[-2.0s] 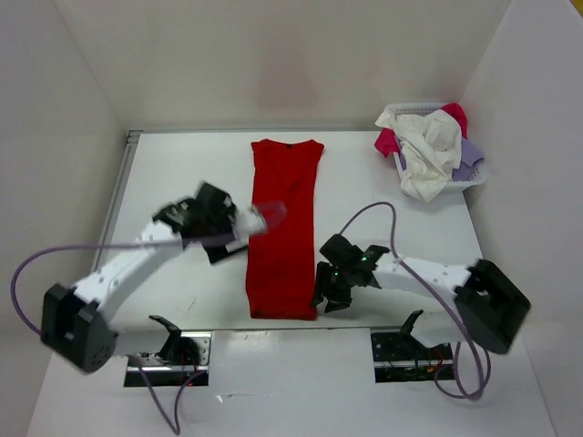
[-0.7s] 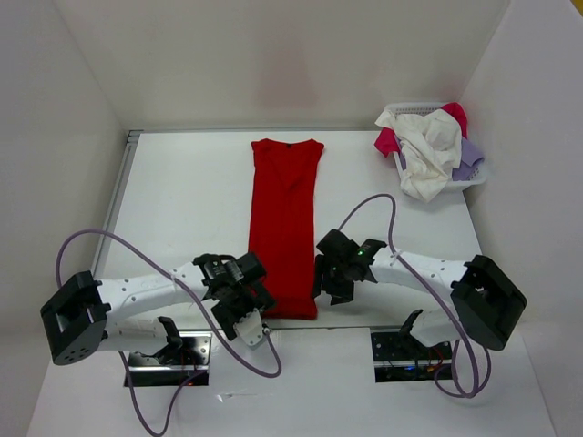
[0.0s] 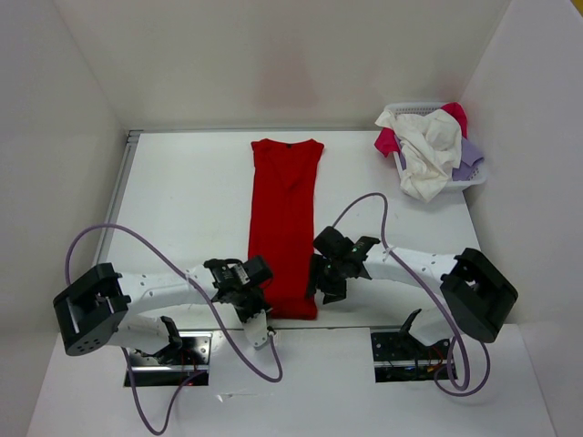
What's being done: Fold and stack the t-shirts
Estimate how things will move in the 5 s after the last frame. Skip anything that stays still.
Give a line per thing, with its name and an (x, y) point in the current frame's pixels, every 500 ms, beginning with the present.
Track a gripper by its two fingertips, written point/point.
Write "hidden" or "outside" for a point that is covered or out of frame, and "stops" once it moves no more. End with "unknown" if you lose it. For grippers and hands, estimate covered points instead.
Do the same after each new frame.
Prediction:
red t-shirt: (283, 229) (278, 236) (278, 236) (279, 236) (281, 237) (281, 237) (281, 237) (281, 237) (282, 216) (280, 203) (280, 198)
robot's left gripper: (260, 306)/(259, 307) (250, 311)/(249, 312) (260, 305)/(237, 322) (249, 320)/(248, 321) (247, 317)/(243, 320) (256, 303)/(233, 319) (252, 312)/(247, 315) (249, 315)/(249, 315) (256, 262)/(256, 262) (253, 202)/(253, 202) (261, 190)/(261, 190)
robot's right gripper: (306, 297)/(322, 301) (312, 301)/(312, 301) (299, 313)/(307, 313) (304, 316)/(304, 316) (311, 316)/(311, 316) (301, 314)/(316, 315) (307, 320)/(320, 321) (312, 325)/(312, 325) (305, 271)/(305, 271) (302, 217)/(302, 217) (307, 204)/(307, 204)

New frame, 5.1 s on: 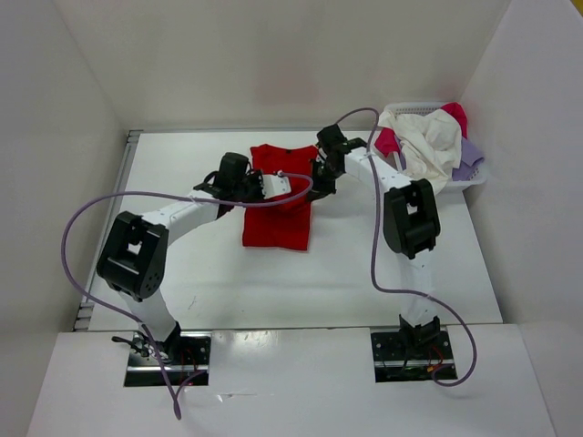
robot's left gripper: (262, 189)/(262, 189) (251, 180)/(257, 196) (228, 181)/(236, 192) (233, 213)/(241, 223) (239, 239)/(248, 250) (243, 244)/(253, 255) (249, 248)/(250, 249) (238, 246)/(238, 246) (251, 253)/(258, 265) (256, 254)/(263, 262) (259, 247)/(266, 254)
robot's right gripper: (306, 202)/(306, 202) (308, 192)/(319, 195) (297, 226)/(297, 226) (290, 190)/(290, 190) (305, 222)/(315, 224) (300, 242)/(311, 245) (300, 247)/(305, 248) (315, 249)/(315, 249) stops

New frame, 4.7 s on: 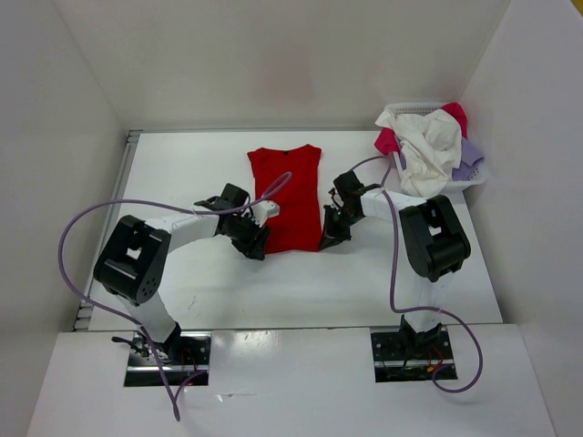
red t-shirt: (286, 199) (286, 199) (286, 201) (286, 202) (285, 202) (285, 202) (285, 202) (285, 223) (285, 245) (283, 246) (286, 242)
robot's left gripper: (256, 251)/(264, 259) (262, 252)/(263, 252) (253, 249)/(253, 249) (243, 253)/(246, 259) (245, 248)/(249, 265) (251, 247)/(253, 264) (253, 253)/(253, 253) (247, 260)/(247, 260) (230, 267)/(230, 267) (253, 224)/(253, 224) (269, 203)/(269, 203)
robot's right gripper: (319, 248)/(319, 248) (319, 246)/(319, 246) (322, 248)/(322, 248) (316, 253)/(327, 255) (314, 254)/(325, 257) (311, 255)/(321, 258) (314, 257)/(314, 257) (311, 259)/(311, 259) (292, 304)/(292, 304) (306, 261)/(306, 261) (322, 240)/(322, 240)

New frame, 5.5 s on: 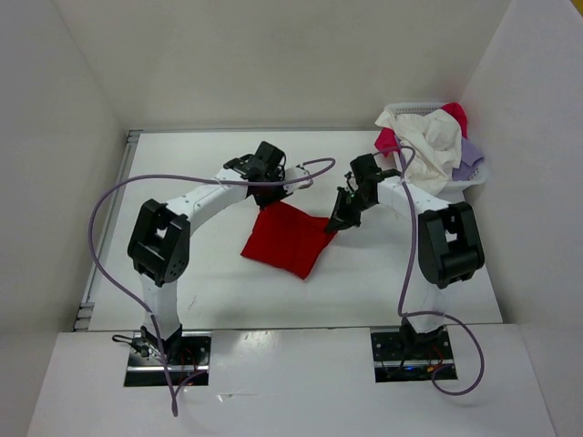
red t-shirt: (289, 239) (290, 236) (290, 236) (290, 236) (289, 236) (287, 235) (281, 233) (276, 235) (276, 235) (271, 232) (249, 214)
robot's left gripper: (270, 202)/(270, 202) (254, 188)/(260, 196) (249, 217)/(256, 228) (249, 241)/(257, 252) (249, 251)/(255, 259) (250, 255)/(250, 255) (240, 250)/(240, 250) (228, 221)/(239, 234) (239, 206)/(254, 218) (240, 215)/(256, 224) (244, 219)/(244, 219)
robot's right gripper: (326, 230)/(326, 230) (321, 208)/(332, 213) (312, 244)/(324, 247) (303, 268)/(315, 271) (305, 274)/(312, 276) (310, 271)/(310, 271) (313, 266)/(317, 266) (320, 246)/(330, 248) (313, 235)/(325, 240) (304, 220)/(308, 221) (307, 206)/(323, 211)

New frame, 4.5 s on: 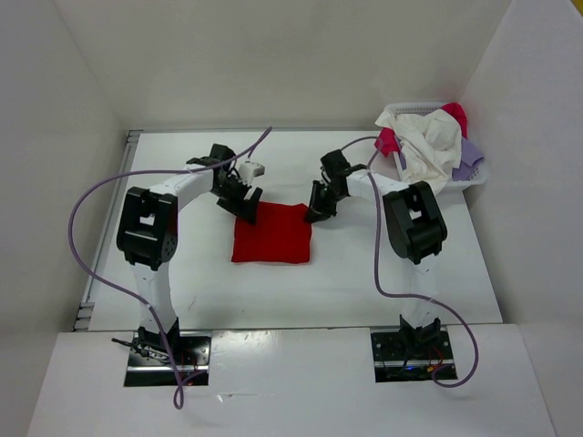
red t-shirt: (272, 233) (251, 216) (220, 191) (179, 157) (171, 152) (164, 151) (161, 153) stops
robot's left gripper: (240, 214)/(256, 223) (246, 221)/(246, 221) (193, 179)/(193, 179) (155, 152)/(155, 152) (139, 149)/(140, 149) (118, 139)/(141, 147) (147, 113)/(171, 125) (170, 148)/(190, 161) (171, 154)/(190, 167) (160, 115)/(185, 126) (216, 109)/(231, 132)
robot's right gripper: (305, 220)/(308, 222) (307, 209)/(322, 213) (320, 203)/(338, 206) (331, 205)/(351, 209) (327, 203)/(347, 207) (325, 205)/(345, 209) (325, 216)/(344, 220) (330, 219)/(349, 224) (330, 223)/(349, 227) (350, 175)/(380, 184) (413, 149)/(441, 161)

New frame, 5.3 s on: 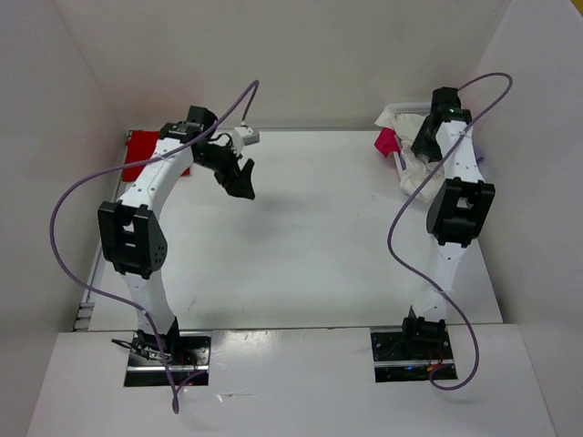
cream white t-shirt: (424, 153) (411, 152) (377, 156) (342, 222) (312, 278) (308, 278) (299, 258) (288, 226) (282, 206) stops
robot's left gripper: (244, 180)/(254, 196) (237, 177)/(251, 195) (196, 163)/(217, 177) (174, 159)/(197, 172) (227, 191)/(243, 211) (257, 223)/(267, 245) (212, 203)/(230, 225) (188, 197)/(210, 212) stops
robot's right gripper: (418, 156)/(430, 160) (443, 123)/(443, 123) (434, 77)/(434, 77) (330, 151)/(357, 155) (328, 213)/(357, 220) (334, 259)/(360, 273) (282, 199)/(299, 199) (293, 215)/(309, 213) (297, 222)/(311, 224) (293, 219)/(312, 222) (304, 223)/(304, 223)

